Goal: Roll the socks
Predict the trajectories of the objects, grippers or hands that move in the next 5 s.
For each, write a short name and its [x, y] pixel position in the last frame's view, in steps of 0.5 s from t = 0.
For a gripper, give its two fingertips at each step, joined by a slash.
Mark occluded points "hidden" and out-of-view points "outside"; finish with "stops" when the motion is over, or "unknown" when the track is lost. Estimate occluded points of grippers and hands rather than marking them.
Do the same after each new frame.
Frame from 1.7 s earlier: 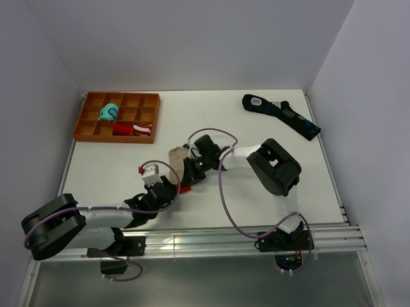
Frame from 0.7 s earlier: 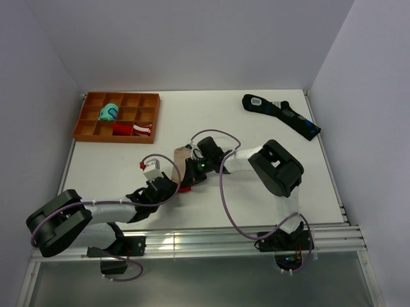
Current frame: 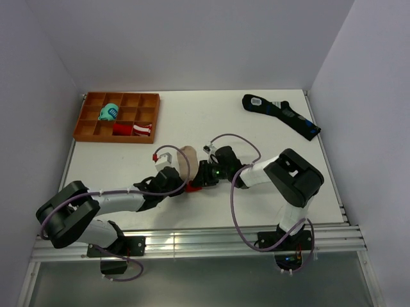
beige sock with red end: [189, 169] [192, 170] [194, 172] [195, 174] [197, 175] [199, 176] [200, 176] [200, 177] [201, 178] stops
robot's right gripper: [192, 184]/[195, 184] [201, 182]/[206, 181] [196, 180]/[200, 177] [192, 188]/[195, 185] [196, 192]/[200, 188] [195, 186]/[199, 181] [193, 196]/[198, 191] [193, 197]/[198, 191] [193, 198]/[198, 193] [195, 200]/[200, 194] [194, 201]/[200, 195]

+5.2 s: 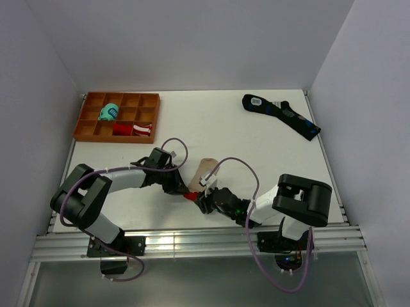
beige sock with red end: [203, 180] [204, 181] [204, 182] [204, 182] [201, 181] [194, 178] [187, 175] [186, 174] [187, 174] [189, 177] [190, 177]
robot's left gripper: [187, 192]/[188, 192] [185, 190]/[186, 189] [186, 173]/[191, 172] [195, 171]/[201, 171] [204, 171]/[204, 171] [188, 169]/[188, 169] [177, 168]/[177, 168] [176, 167]/[176, 167] [175, 168]/[175, 168] [169, 173]/[173, 172] [177, 183]/[181, 183]
robot's right gripper: [194, 200]/[199, 195] [196, 198]/[197, 197] [197, 198]/[197, 197] [197, 198]/[197, 198] [197, 198]/[197, 198] [195, 196]/[195, 195] [190, 193]/[191, 193] [190, 190]/[190, 190] [192, 191]/[192, 191] [195, 194]/[196, 194] [197, 194]/[197, 194]

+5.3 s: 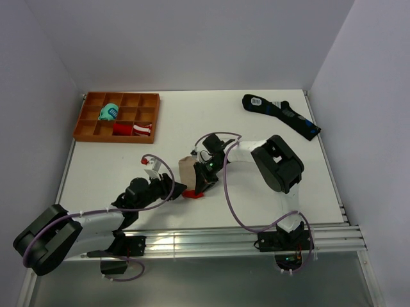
robot's right gripper: [197, 194]/[197, 194] [197, 194]/[198, 194] [197, 194]/[198, 194] [197, 194]/[197, 194] [197, 194]/[197, 194] [197, 193]/[198, 193] [196, 186]/[198, 186] [194, 175]/[198, 173] [198, 180]/[201, 177] [194, 186]/[198, 181] [195, 190]/[199, 184]

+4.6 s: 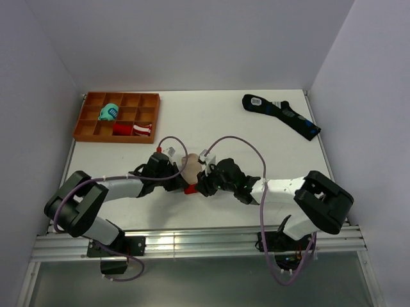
robot's left gripper: [188, 186]/[188, 186] [187, 186]/[187, 186] [186, 187]/[186, 187] [187, 187]/[187, 187] [186, 186]/[186, 186] [182, 187]/[182, 186] [175, 183]/[176, 183] [176, 179]/[179, 178] [176, 184]/[180, 184] [177, 188]/[185, 189] [178, 192]/[186, 193]
robot's right gripper: [194, 187]/[198, 183] [195, 191]/[200, 185] [193, 192]/[199, 186] [192, 191]/[198, 184] [193, 189]/[195, 186] [193, 190]/[193, 190] [192, 190]/[192, 189] [194, 191]/[195, 190] stops

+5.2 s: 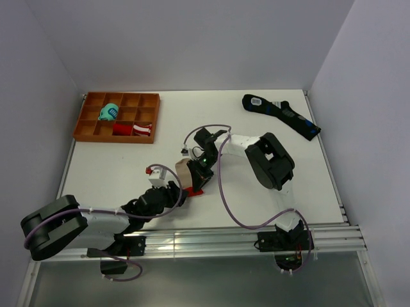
robot's left gripper: [180, 191]/[188, 191] [181, 191]/[189, 191] [183, 189]/[191, 188] [186, 190]/[189, 189] [187, 190]/[189, 190] [186, 191]/[188, 190] [189, 188]/[191, 188] [188, 190]/[190, 189] stops
robot's right gripper: [195, 192]/[195, 192] [195, 192]/[195, 192] [195, 192]/[195, 192] [195, 193]/[195, 193] [197, 191]/[198, 190] [205, 181]/[207, 180] [199, 181]/[203, 178] [198, 182]/[202, 178] [191, 188]/[195, 184] [193, 192]/[198, 187] [194, 192]/[199, 187]

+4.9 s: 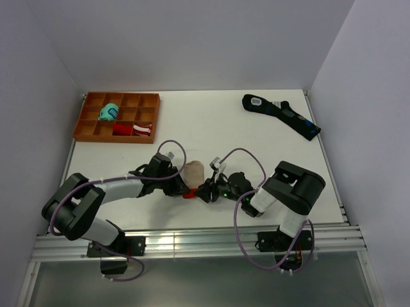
beige sock with red end: [193, 179] [194, 180] [192, 180] [190, 180] [190, 181] [190, 181] [189, 181] [187, 180] [185, 179] stops
robot's left gripper: [187, 192]/[189, 191] [187, 192]/[189, 191] [184, 193]/[187, 191] [176, 188]/[181, 185] [179, 180]/[185, 177] [182, 175]/[182, 175] [177, 177]/[177, 177] [176, 176]/[176, 176] [174, 178]/[174, 178] [168, 181]/[173, 178] [168, 186]/[174, 183]
robot's right gripper: [193, 192]/[198, 187] [195, 192]/[199, 188] [195, 190]/[195, 190] [193, 190]/[193, 190] [193, 190]/[193, 190] [192, 190]/[192, 190] [193, 190]/[193, 190] [191, 188]/[191, 188] stops

